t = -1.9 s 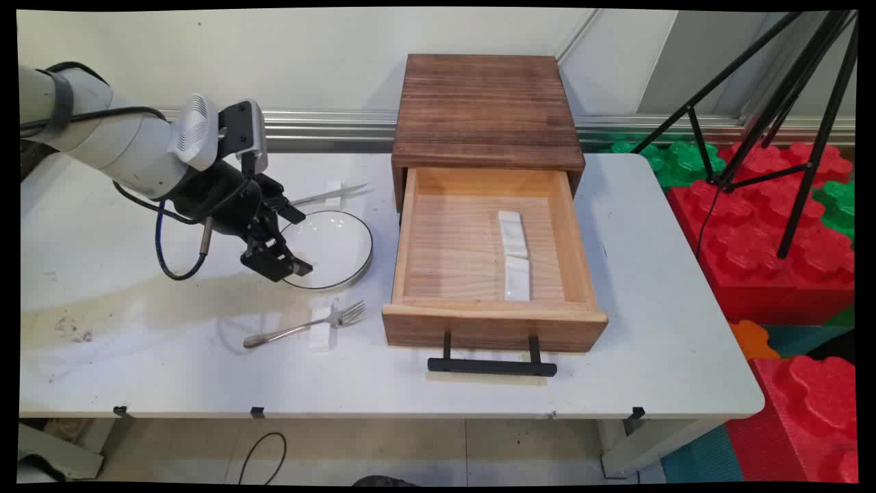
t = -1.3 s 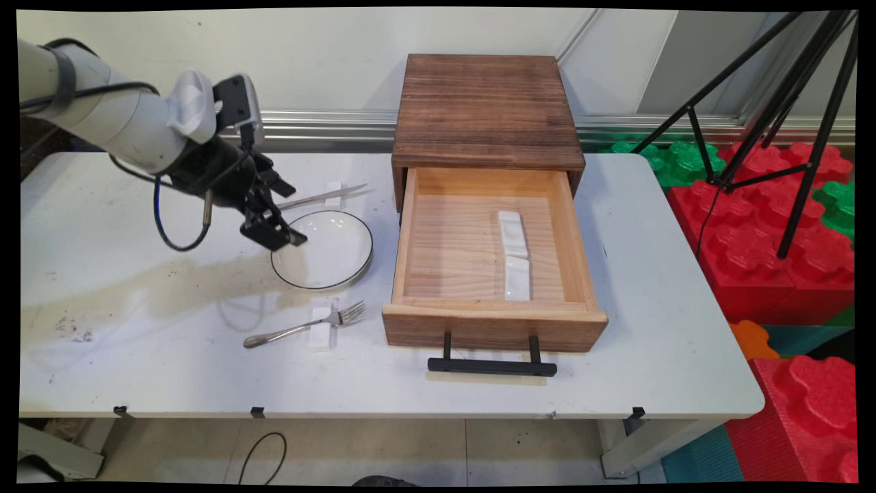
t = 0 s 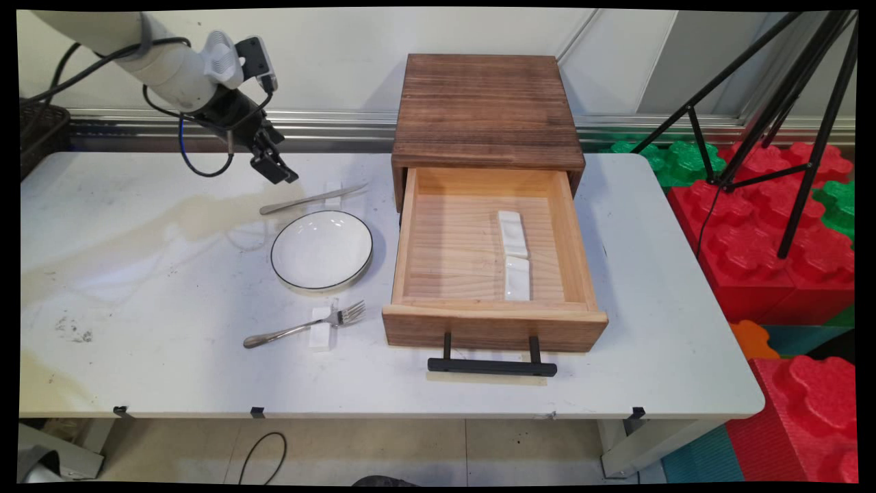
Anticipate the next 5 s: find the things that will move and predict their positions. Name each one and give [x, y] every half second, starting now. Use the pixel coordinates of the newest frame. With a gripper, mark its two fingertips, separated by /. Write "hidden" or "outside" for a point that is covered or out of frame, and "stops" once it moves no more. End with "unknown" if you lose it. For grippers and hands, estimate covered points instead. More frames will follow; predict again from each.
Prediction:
silver table knife: [315, 199] [315, 199] [315, 199] [315, 199] [315, 199] [315, 199] [315, 198] [312, 193] [304, 175] [297, 152] [296, 133]
black robot gripper: [296, 178]/[283, 140] [301, 184]/[291, 147] [307, 192]/[300, 157] [310, 198]/[304, 165] [312, 203]/[308, 171] [312, 206]/[311, 179] [313, 204]/[313, 194] [310, 199]/[310, 191] [306, 180]/[306, 172] [298, 157]/[298, 149] [298, 139]/[296, 131]

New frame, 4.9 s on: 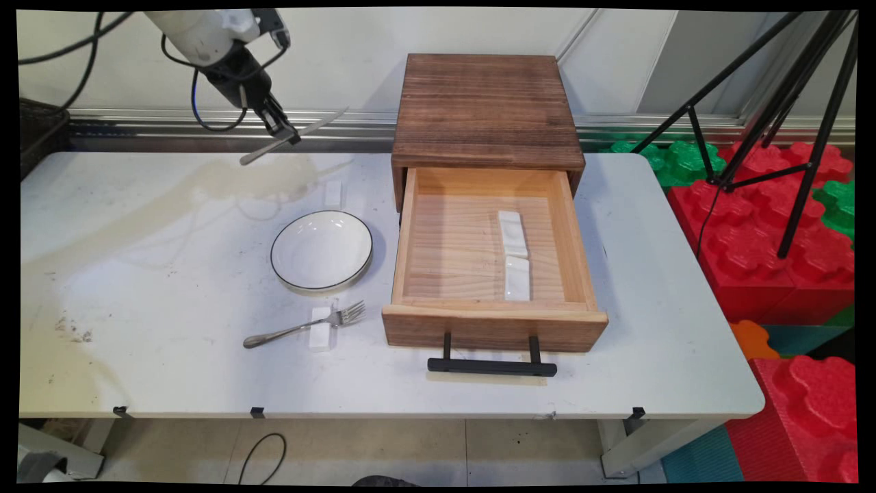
silver table knife: [294, 136] [301, 128] [314, 124] [344, 132] [381, 143] [419, 156] [459, 170] [486, 185] [498, 198] [499, 212] [498, 220]
black robot gripper: [296, 141]/[294, 133] [303, 134]/[301, 126] [316, 131]/[314, 123] [344, 140]/[344, 131] [379, 151]/[379, 141] [417, 163]/[417, 153] [455, 178]/[455, 169] [483, 192]/[483, 182] [496, 204]/[496, 195] [497, 217]/[497, 209] [495, 227]/[495, 218]

